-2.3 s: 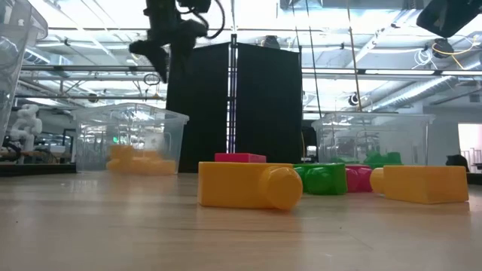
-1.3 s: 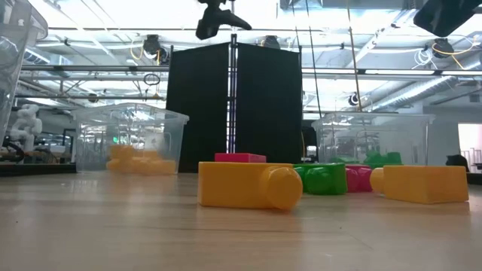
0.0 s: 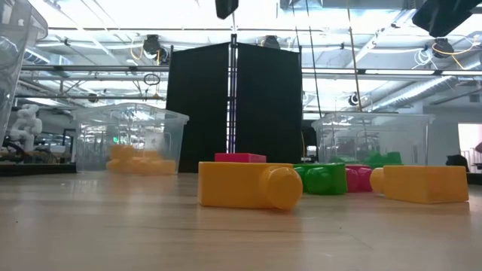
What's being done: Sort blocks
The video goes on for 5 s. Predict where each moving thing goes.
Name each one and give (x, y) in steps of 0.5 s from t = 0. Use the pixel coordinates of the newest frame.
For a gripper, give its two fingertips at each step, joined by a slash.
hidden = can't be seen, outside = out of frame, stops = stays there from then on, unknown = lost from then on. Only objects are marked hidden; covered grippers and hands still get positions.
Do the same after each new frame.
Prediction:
robot's left gripper: outside outside outside (249, 32)/(260, 21) (243, 99)/(257, 95) (242, 135)/(260, 134) (234, 156)/(252, 159) (239, 164)/(257, 166) (244, 178)/(263, 179) (249, 178)/(264, 178) (267, 156)/(274, 156)

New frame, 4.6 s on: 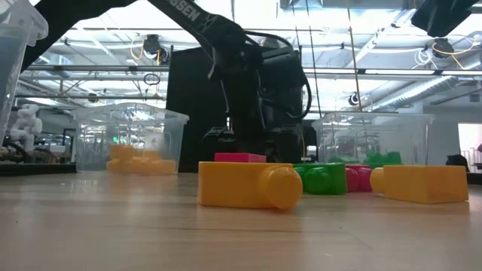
yellow toy block: hidden (273, 162) hidden hidden hidden hidden hidden (289, 140) hidden hidden hidden
robot's left gripper: (251, 175)/(266, 175) (272, 150)/(275, 150) (285, 146)/(289, 146) (271, 142)/(298, 142) (264, 163)/(296, 164) (263, 190)/(289, 193) (270, 184)/(285, 186) (281, 140)/(292, 140) (229, 81)/(229, 81) (243, 86)/(251, 85) (284, 128)/(303, 123)
robot's right gripper: (454, 14)/(432, 36) (454, 14)/(432, 37) (454, 14)/(431, 37) (454, 14)/(431, 36) (453, 14)/(431, 36) (454, 13)/(431, 36) (452, 13)/(431, 35) (450, 14)/(429, 36) (446, 17)/(427, 39) (429, 19)/(411, 36) (433, 20)/(416, 39)

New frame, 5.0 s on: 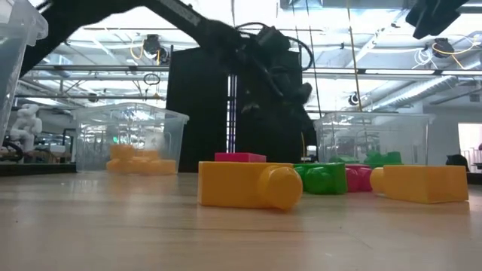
robot's left gripper: (284, 128)/(303, 123) (294, 134)/(313, 133) (290, 152)/(309, 153) (284, 174)/(306, 173) (289, 117)/(311, 116) (278, 131)/(288, 130) (285, 138)/(285, 138) (296, 148)/(296, 148) (300, 149)/(300, 149) (308, 138)/(308, 138) (301, 146)/(301, 146)
robot's right gripper: (433, 20)/(416, 39) (435, 23)/(418, 41) (436, 25)/(419, 42) (436, 25)/(419, 42) (389, 47)/(392, 52) (392, 48)/(394, 54) (392, 48)/(394, 54) (395, 50)/(396, 56) stops

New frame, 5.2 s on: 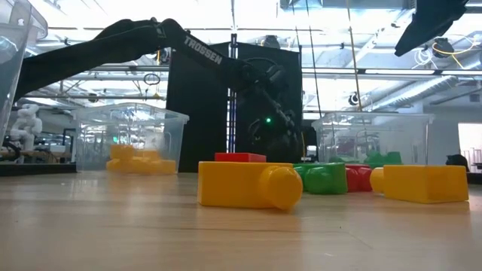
robot's left gripper: (300, 150)/(300, 150) (287, 154)/(287, 154) (313, 166)/(313, 166) (355, 168)/(355, 168) (375, 136)/(375, 136) (338, 143)/(338, 143) (329, 139)/(329, 139) (306, 100)/(306, 100) (353, 123)/(353, 123) (349, 124)/(349, 124) (318, 155)/(318, 155)
robot's right gripper: (396, 51)/(396, 56) (396, 51)/(396, 56) (396, 51)/(397, 56) (398, 49)/(397, 56) (404, 48)/(402, 57) stops

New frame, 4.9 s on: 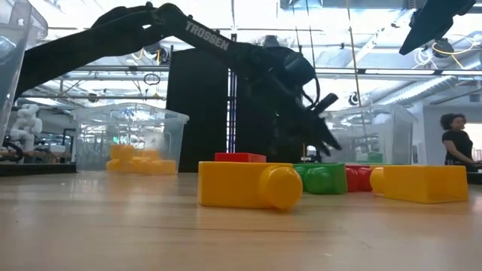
robot's left gripper: (331, 149)/(331, 149) (317, 139)/(317, 139) (298, 139)/(298, 139) (297, 129)/(297, 129) (262, 59)/(262, 59) outside outside outside outside outside outside
robot's right gripper: (405, 46)/(401, 55) (405, 45)/(401, 55) (405, 46)/(401, 55) (405, 46)/(401, 55) (415, 48)/(405, 59) (411, 98)/(389, 103) (406, 169)/(376, 156) (398, 191)/(369, 180) (399, 189)/(388, 185) (401, 145)/(373, 143) (451, 184)/(407, 178)

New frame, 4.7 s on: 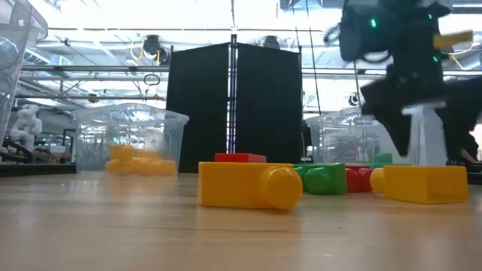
yellow toy block: hidden hidden (414, 163) (405, 162) (392, 160) (392, 160) (392, 160) (391, 160) hidden hidden hidden
robot's right gripper: (449, 159)/(404, 156) (445, 184)/(406, 178) (420, 171)/(404, 169) (339, 90)/(339, 90) (373, 76)/(363, 85) (371, 122)/(365, 126) (402, 174)/(392, 168) (407, 187)/(404, 184) (358, 129)/(359, 130) outside outside

